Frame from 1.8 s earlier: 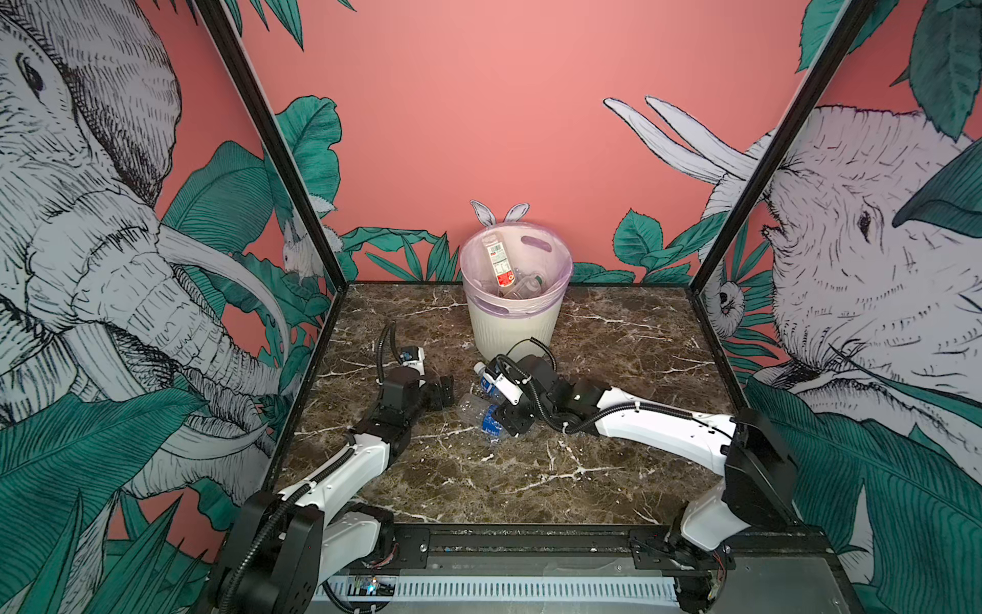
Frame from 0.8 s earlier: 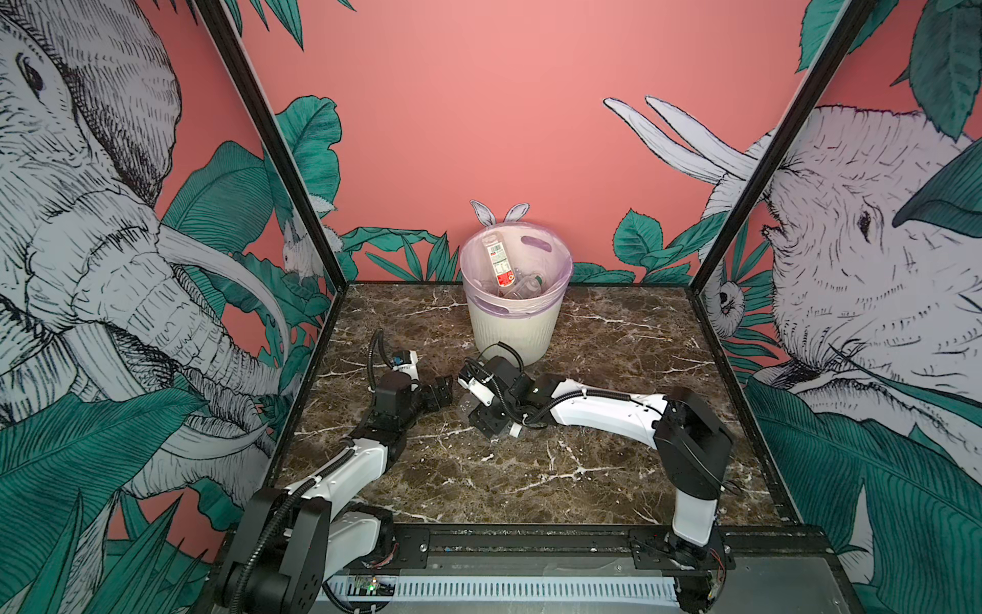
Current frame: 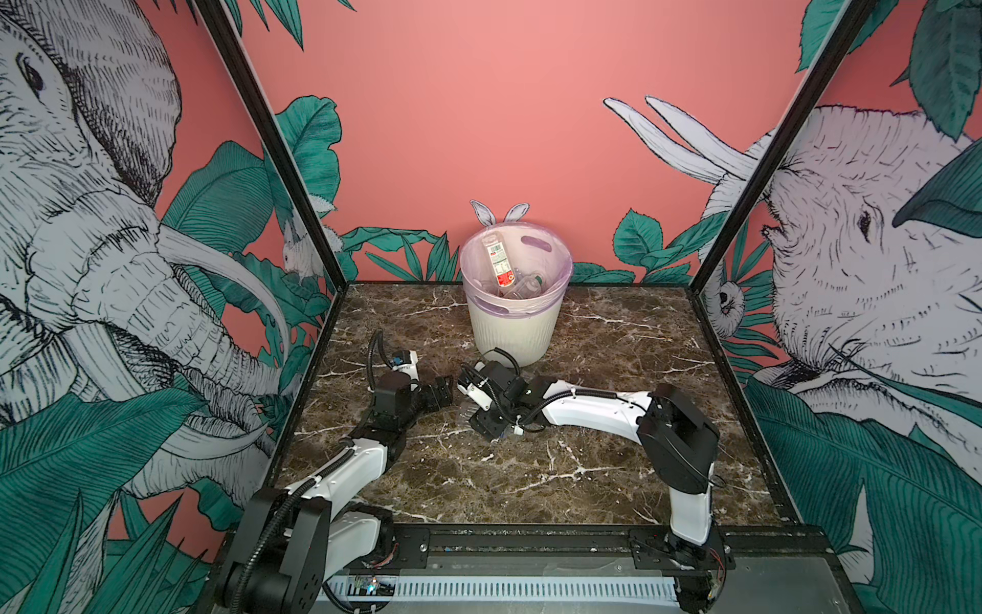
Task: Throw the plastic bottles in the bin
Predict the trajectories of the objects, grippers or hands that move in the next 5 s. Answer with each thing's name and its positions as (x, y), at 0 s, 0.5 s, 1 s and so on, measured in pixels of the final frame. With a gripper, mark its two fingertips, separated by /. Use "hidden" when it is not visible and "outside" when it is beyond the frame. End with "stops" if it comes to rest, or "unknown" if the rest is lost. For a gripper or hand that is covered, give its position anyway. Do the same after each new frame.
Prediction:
crumpled clear plastic bottle: (489, 416) (491, 420) (493, 425) (497, 428) (506, 428) (517, 426) (542, 414) (563, 400) (557, 323) (540, 275) (534, 274)
left gripper: (451, 379)/(451, 402) (451, 379)/(451, 404) (453, 381)/(453, 405) (455, 383)/(455, 406) (461, 384)/(459, 408) (470, 385)/(466, 410) (478, 387)/(474, 412) (484, 388)/(478, 413) stops
right gripper: (477, 427)/(494, 408) (477, 430)/(496, 413) (480, 436)/(499, 419) (485, 439)/(504, 423) (497, 441)/(515, 426) (513, 439)/(530, 427) (541, 433)/(559, 423) (562, 424)/(580, 416) (550, 340)/(569, 335) (531, 280)/(540, 267) (538, 285)/(537, 257)

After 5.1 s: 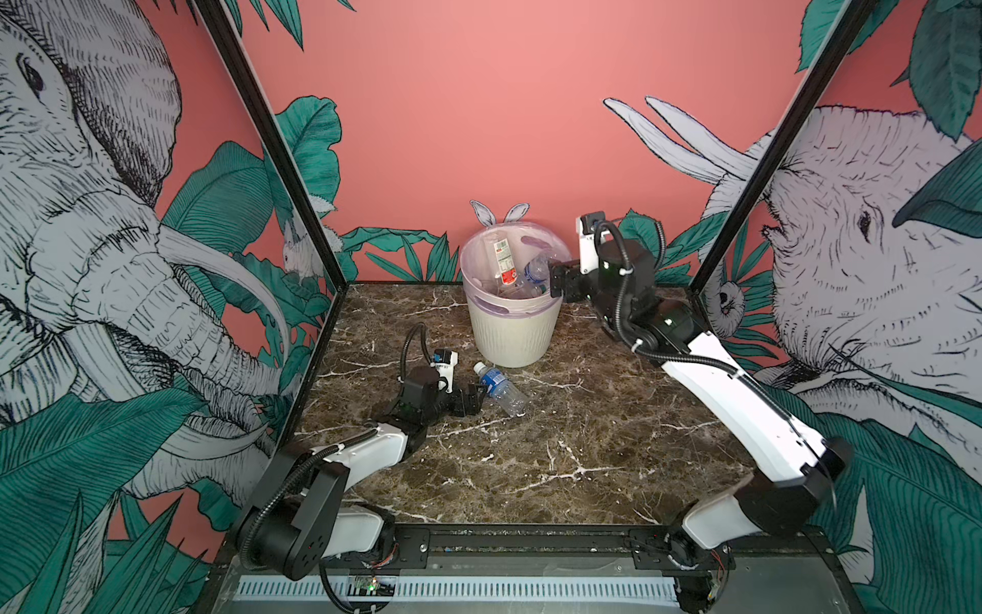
left gripper: (486, 388)/(480, 413) (498, 383)/(494, 408) (513, 378)/(508, 404) (508, 373)/(513, 396) (513, 373)/(506, 399) (518, 375)/(499, 400) (519, 377)/(495, 402) (521, 378)/(492, 401) (521, 378)/(490, 401) (511, 388)/(484, 401) (494, 407)/(473, 405)
right gripper: (551, 295)/(549, 264) (562, 345)/(560, 318) (572, 391)/(571, 368) stops

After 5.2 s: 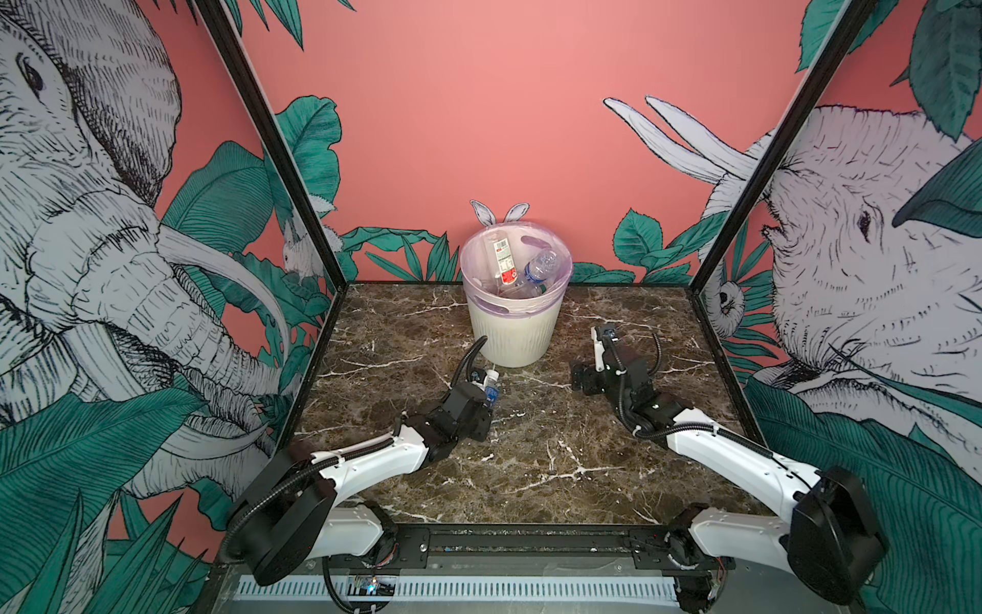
blue-label bottle with white cap: (483, 401) (462, 407) (454, 402) (497, 290) (506, 256) (503, 266) (501, 276) stops
left gripper: (489, 413)/(469, 407) (468, 427)/(448, 421) (459, 424)/(439, 418) (503, 314)/(482, 308) (497, 282)/(481, 284) (471, 295)/(463, 309) (445, 308)/(446, 334) (435, 342)/(435, 370) (425, 363)/(425, 388) (424, 376)/(424, 398) (427, 373)/(427, 396)
right gripper: (572, 390)/(572, 365) (571, 390)/(571, 365) (571, 390)/(570, 365) (571, 390)/(569, 365) (574, 388)/(572, 363) (577, 385)/(576, 361) (581, 383)/(579, 358) (599, 377)/(599, 354) (609, 391)/(608, 368) stops

